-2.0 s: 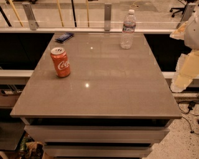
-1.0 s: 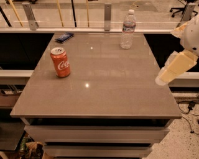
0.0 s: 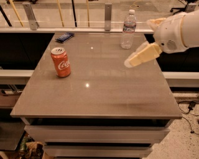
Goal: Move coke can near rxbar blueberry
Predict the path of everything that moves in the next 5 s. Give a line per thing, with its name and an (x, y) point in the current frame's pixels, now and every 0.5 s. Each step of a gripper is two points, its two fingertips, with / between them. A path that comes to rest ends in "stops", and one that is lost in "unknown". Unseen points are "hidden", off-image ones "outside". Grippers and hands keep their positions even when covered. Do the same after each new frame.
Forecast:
robot gripper with yellow fingers: (126, 64)/(148, 22) (119, 65)/(138, 24) (115, 66)/(136, 27) (104, 72)/(127, 37) (93, 76)/(115, 43) (82, 78)/(103, 47) (74, 79)/(95, 49) (68, 79)/(89, 50) (63, 76)/(84, 50) (59, 74)/(80, 49) (55, 72)/(76, 48)

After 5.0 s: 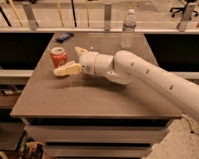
red coke can: (61, 62) (61, 62) (61, 61) (60, 61) (60, 61) (61, 56) (63, 51) (67, 42) (71, 35) (73, 31) (72, 31)
robot gripper with yellow fingers: (55, 72)/(76, 48) (53, 70)/(72, 49) (53, 64)/(62, 54) (53, 64)/(62, 54) (53, 64)/(61, 54) (54, 59)/(62, 50) (56, 53)/(64, 45) (60, 44)/(68, 36) (64, 37)/(72, 29) (66, 32)/(74, 26) (65, 32)/(73, 26)

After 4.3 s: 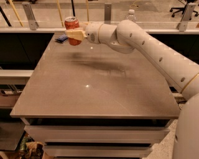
robot gripper with yellow fingers: (66, 33)/(74, 26) (65, 32)/(73, 26) (64, 32)/(72, 26) (64, 32)/(72, 26) (66, 32)/(73, 26) (68, 32)/(75, 26) (68, 33)/(75, 28) (69, 34)/(76, 28) (68, 34)/(75, 29) (65, 37)/(79, 27) (63, 40)/(83, 26)

